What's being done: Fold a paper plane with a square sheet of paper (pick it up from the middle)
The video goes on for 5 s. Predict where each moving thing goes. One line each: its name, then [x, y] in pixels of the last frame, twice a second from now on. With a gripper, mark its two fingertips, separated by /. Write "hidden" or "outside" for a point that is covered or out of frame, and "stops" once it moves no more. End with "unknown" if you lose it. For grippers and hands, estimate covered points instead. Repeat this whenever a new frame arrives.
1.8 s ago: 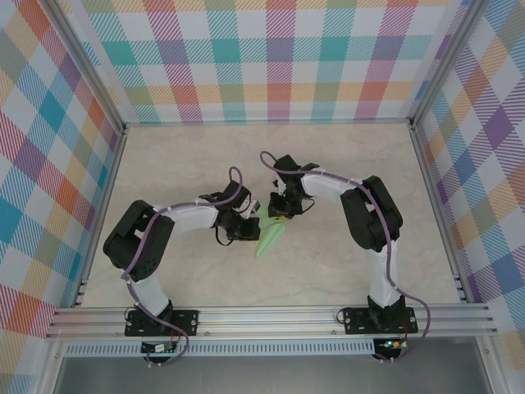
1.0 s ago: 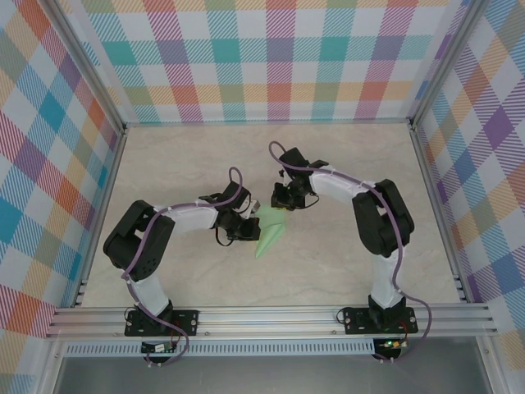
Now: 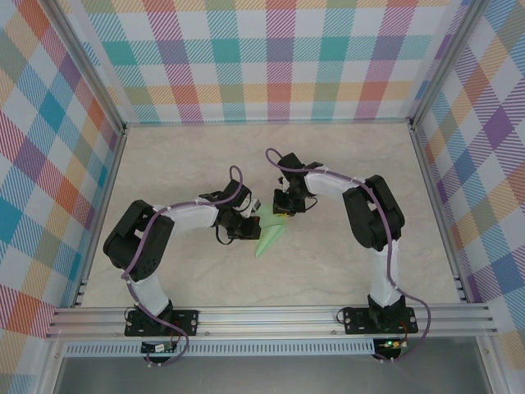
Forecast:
robot's right gripper: [276, 214]/[279, 215] [276, 214]/[279, 215] [277, 209]/[282, 210] [276, 233]/[276, 233] [257, 250]/[258, 250] [257, 251]/[257, 252] [258, 253]/[258, 253] [258, 253]/[259, 254] [256, 255]/[257, 255] [258, 253]/[259, 253] [262, 243]/[263, 244]

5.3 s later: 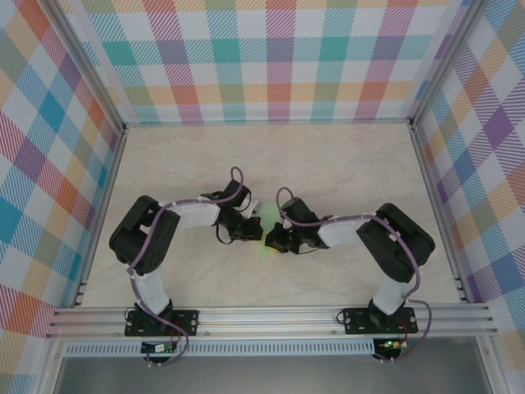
robot's left gripper: [261, 239]/[261, 239] [261, 239]/[261, 239] [261, 239]/[261, 239] [261, 239]/[261, 239] [261, 239]/[261, 239] [261, 239]/[261, 239] [261, 239]/[261, 239] [261, 239]/[261, 239] [261, 239]/[261, 239] [258, 238]/[262, 238] [246, 228]/[252, 228]
robot's right gripper: [265, 245]/[267, 246] [268, 239]/[270, 239] [272, 234]/[274, 234] [273, 234]/[275, 236] [277, 224]/[278, 225] [278, 226]/[280, 227] [278, 220]/[280, 221] [280, 225]/[282, 226] [271, 225]/[272, 226] [274, 229]/[275, 230] [274, 228]/[275, 229]

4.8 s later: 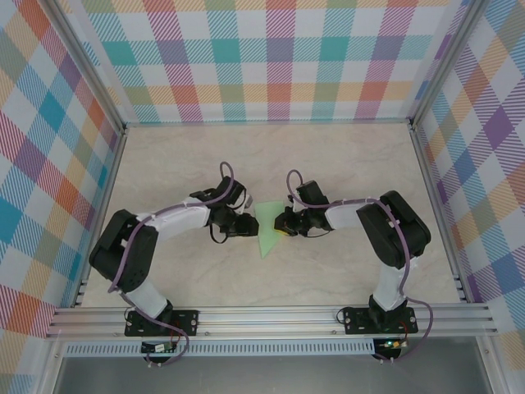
robot's left gripper: [246, 233]/[255, 233] [259, 231]/[263, 230] [271, 246]/[275, 245] [267, 250]/[269, 249] [265, 251]/[267, 250] [265, 251]/[267, 250] [265, 251]/[267, 250] [264, 251]/[267, 250] [258, 251]/[261, 250] [266, 251]/[270, 250] [261, 259]/[264, 258]
robot's right gripper: [274, 228]/[275, 229] [274, 228]/[275, 229] [274, 228]/[276, 229] [275, 226]/[277, 228] [269, 231]/[270, 232] [273, 234]/[274, 235] [282, 219]/[284, 221] [270, 234]/[272, 235] stops

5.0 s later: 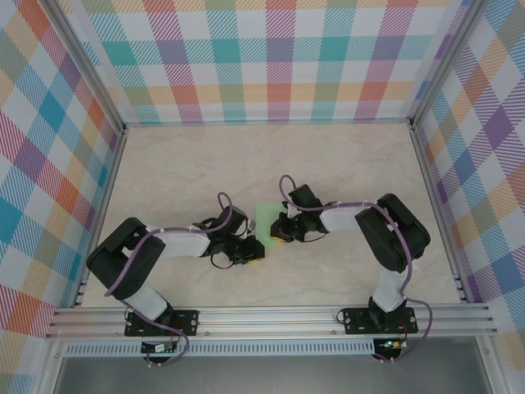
robot's left gripper: [261, 259]/[264, 258] [251, 257]/[255, 255] [258, 239]/[262, 238] [256, 237]/[260, 237] [256, 238]/[259, 237] [257, 238]/[259, 237] [257, 238]/[260, 237] [256, 238]/[260, 237] [253, 236]/[258, 236] [253, 243]/[267, 243] [256, 242]/[272, 244]
robot's right gripper: [271, 236]/[272, 236] [270, 234]/[273, 235] [279, 213]/[286, 217] [282, 222]/[290, 227] [280, 225]/[287, 230] [278, 224]/[285, 229] [271, 213]/[279, 219] [269, 214]/[277, 218] stops

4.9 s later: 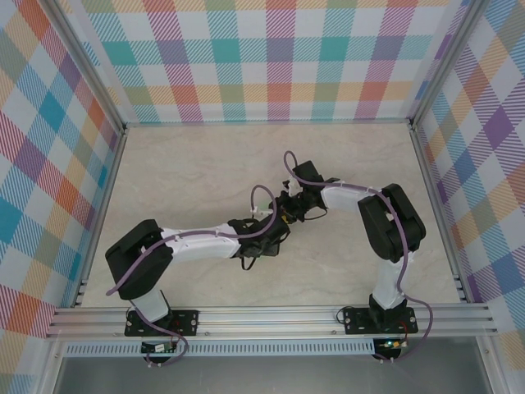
robot's left gripper: [257, 241]/[273, 243] [257, 243]/[269, 245] [258, 244]/[266, 245] [259, 245]/[263, 245] [261, 244]/[261, 244] [261, 244]/[261, 244] [266, 242]/[266, 242] [263, 247]/[263, 247] [263, 248]/[265, 248] [262, 246]/[266, 246] [260, 245]/[267, 244]
robot's right gripper: [268, 215]/[273, 218] [268, 214]/[273, 217] [268, 213]/[273, 216] [268, 214]/[274, 217] [271, 207]/[282, 214] [279, 213]/[291, 219] [272, 219]/[275, 221] [265, 223]/[268, 225] [262, 225]/[265, 227] [265, 225]/[268, 227] [266, 225]/[269, 226]

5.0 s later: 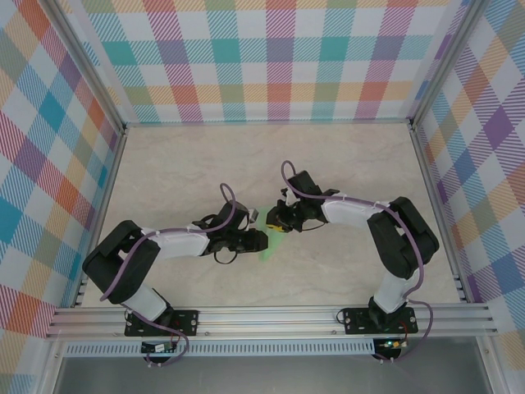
light green folded paper: [270, 229] [272, 228] [272, 228] [272, 228] [273, 230] [274, 232] [272, 234] [272, 237] stops
robot's left gripper: [260, 245]/[267, 244] [261, 242]/[271, 243] [262, 243]/[269, 244] [266, 243]/[267, 244] [267, 245]/[270, 246] [270, 247]/[270, 247] [265, 250]/[265, 250] stops
robot's right gripper: [266, 225]/[269, 226] [270, 221]/[275, 224] [271, 221]/[277, 225] [272, 221]/[279, 225] [278, 220]/[286, 225] [281, 222]/[289, 227] [272, 228]/[278, 231] [267, 231]/[270, 233] stops

